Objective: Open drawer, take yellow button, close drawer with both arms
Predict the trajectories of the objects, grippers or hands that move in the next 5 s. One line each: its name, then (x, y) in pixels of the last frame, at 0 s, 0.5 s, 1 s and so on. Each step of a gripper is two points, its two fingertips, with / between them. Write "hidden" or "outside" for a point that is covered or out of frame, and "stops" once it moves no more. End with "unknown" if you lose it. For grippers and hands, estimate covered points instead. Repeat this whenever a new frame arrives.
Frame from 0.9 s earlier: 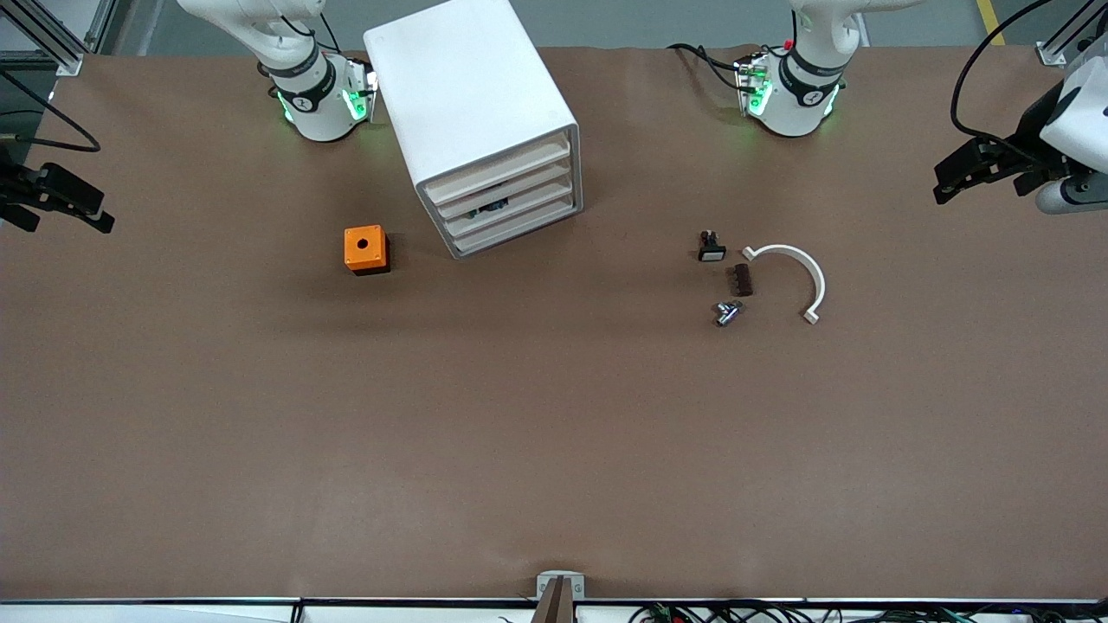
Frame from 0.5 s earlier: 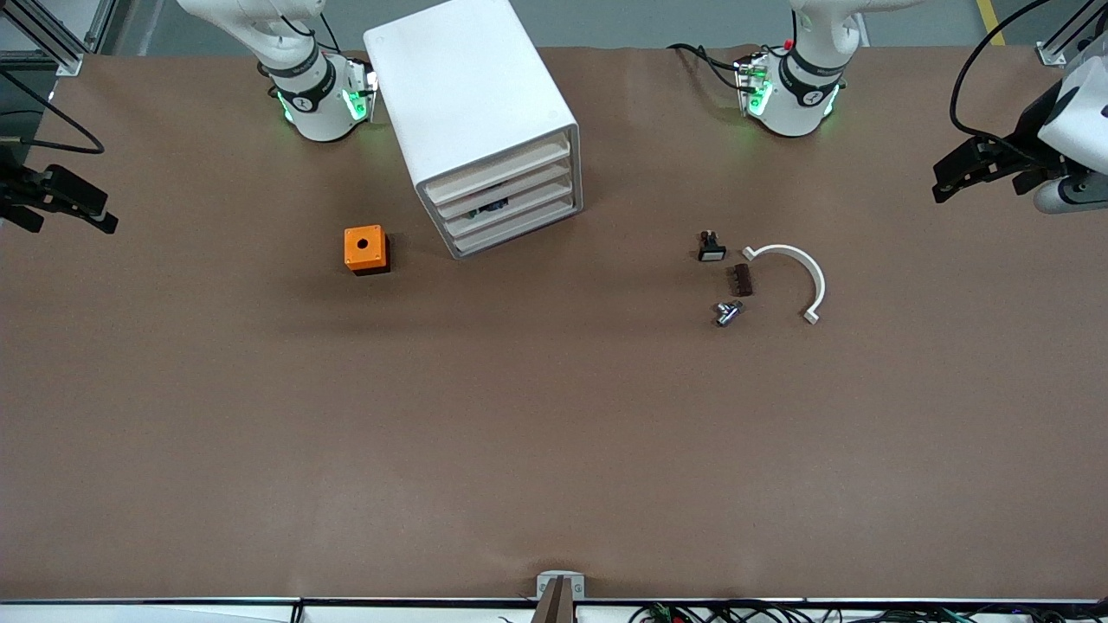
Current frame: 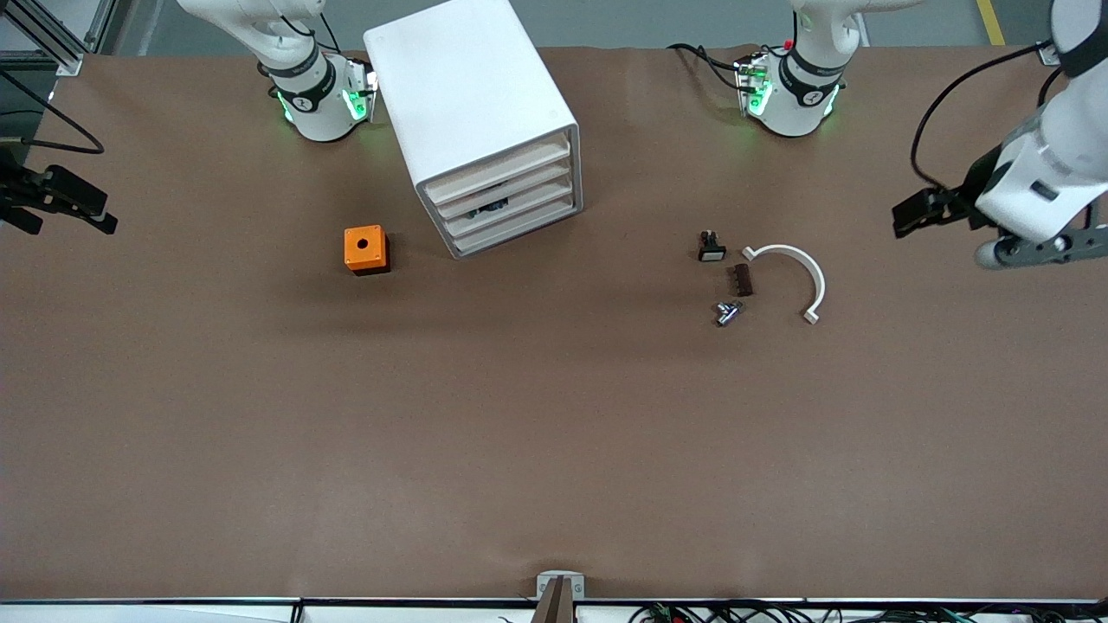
white drawer: (474, 111) (474, 111) (474, 111) (474, 111) (474, 111) (474, 111) (474, 111) (495, 157) (516, 202) stops
robot's left gripper: (897, 233)/(966, 225) (784, 317)/(832, 288) (654, 317)/(677, 270) (602, 289)/(602, 239) (555, 242)/(543, 206) (534, 192)/(525, 166) (525, 174)/(520, 159) (526, 181)/(524, 176) (566, 252)/(565, 245) (582, 287)/(576, 257) (640, 348)/(636, 297)
robot's right gripper: (42, 228)/(112, 228) (41, 229)/(111, 228) (41, 229)/(111, 228) (59, 244)/(126, 243) (92, 285)/(153, 286) (119, 275)/(175, 292) (193, 264)/(240, 295) (300, 243)/(343, 280) (388, 221)/(426, 262) (481, 214)/(513, 254) (510, 212)/(539, 252)

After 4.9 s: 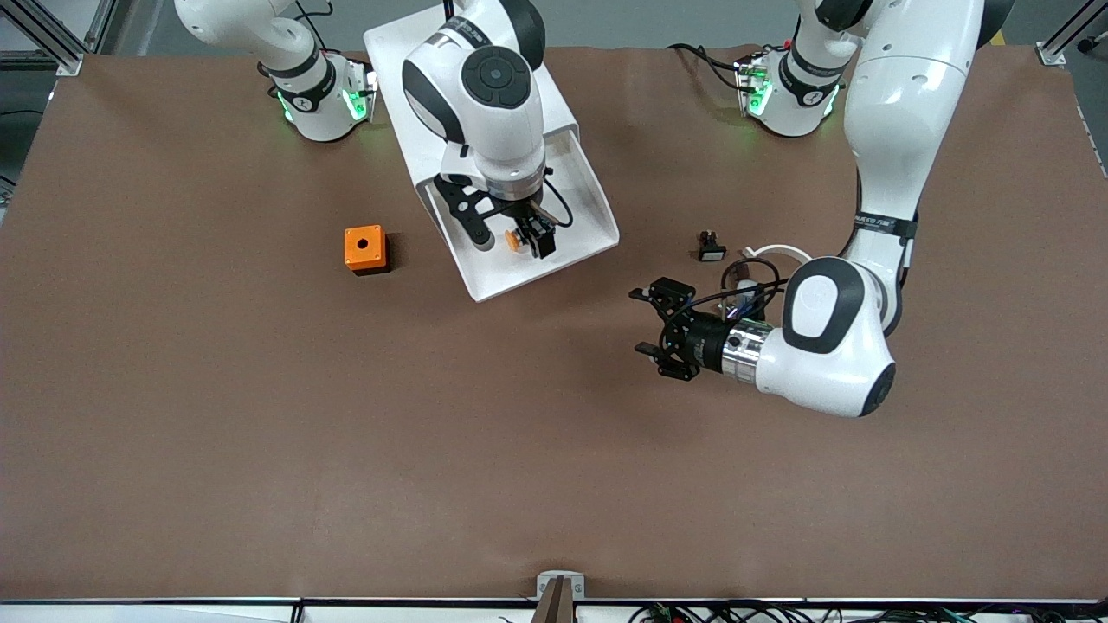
white drawer: (518, 208) (518, 208) (518, 208) (518, 208) (502, 173) (480, 125) (474, 111) stops
yellow push button: (532, 230) (532, 230) (491, 246) (388, 289) (251, 349) (198, 370) (200, 379) (213, 388) stops
robot's left gripper: (637, 344)/(631, 295) (677, 367)/(679, 314) (654, 357)/(674, 309) (597, 337)/(632, 300) (519, 265)/(563, 240) (496, 216)/(536, 190) (495, 208)/(532, 178) (569, 283)/(606, 246) (709, 333)/(756, 298) (872, 316)/(932, 289) (930, 249)/(999, 234)
robot's right gripper: (508, 212)/(537, 252) (519, 220)/(543, 252) (524, 231)/(537, 248) (391, 274)/(412, 288) (241, 346)/(264, 351) (187, 363)/(208, 363) (196, 378)/(216, 377) (177, 386)/(221, 381) (126, 341)/(178, 342) (89, 275)/(151, 280) (63, 266)/(128, 272)

